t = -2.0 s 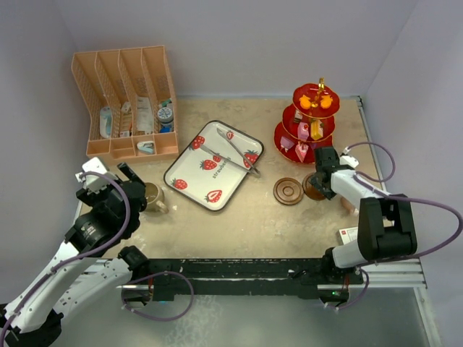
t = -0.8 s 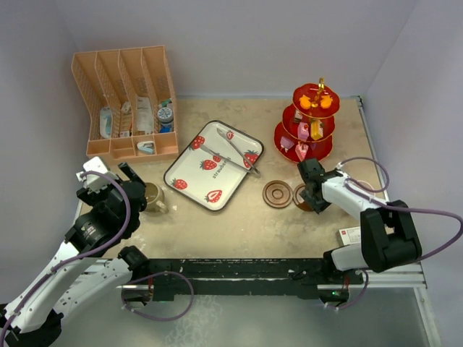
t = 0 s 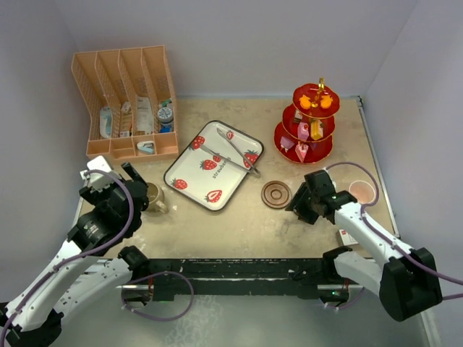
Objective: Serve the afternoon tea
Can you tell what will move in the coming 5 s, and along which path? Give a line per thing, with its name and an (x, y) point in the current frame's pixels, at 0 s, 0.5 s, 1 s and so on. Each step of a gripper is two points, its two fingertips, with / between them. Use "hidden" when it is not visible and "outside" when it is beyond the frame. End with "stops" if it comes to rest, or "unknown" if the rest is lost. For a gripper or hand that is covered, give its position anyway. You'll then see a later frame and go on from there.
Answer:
beige mug: (151, 198) (151, 198) (151, 198) (151, 198) (151, 198) (151, 198) (151, 198) (147, 195) (171, 199) (214, 189) (247, 186)
robot's left gripper: (107, 185)/(132, 171) (110, 184)/(135, 171) (116, 183)/(142, 171) (117, 184)/(139, 171) (123, 195)/(140, 183) (131, 196)/(143, 187) (133, 195)/(143, 188) (133, 195)/(142, 187) (125, 190)/(140, 177) (117, 188)/(133, 174) (117, 188)/(133, 174)
robot's right gripper: (287, 208)/(298, 216) (295, 205)/(305, 214) (287, 179)/(301, 187) (206, 203)/(221, 197) (187, 206)/(200, 195) (172, 206)/(184, 193) (158, 208)/(168, 195) (156, 202)/(159, 197) (180, 204)/(181, 203) (222, 200)/(224, 199) (271, 200)/(273, 200)

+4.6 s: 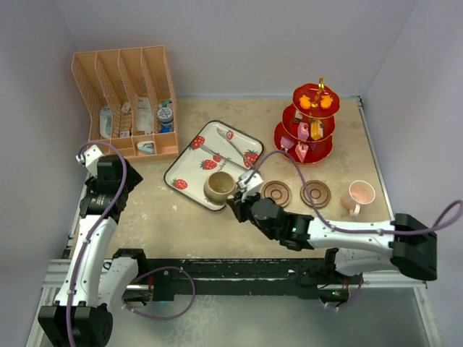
beige mug: (220, 188) (251, 185) (281, 183) (280, 184) (279, 185) (278, 191) stops
robot's right gripper: (230, 198)/(232, 197) (275, 200)/(277, 200) (281, 193)/(283, 193) (280, 194)/(282, 195) (280, 195)/(282, 195) (275, 191)/(286, 192) (298, 159)/(315, 167) (342, 169)/(355, 179) (347, 177)/(358, 185) (350, 184)/(350, 185) (353, 177)/(353, 177)

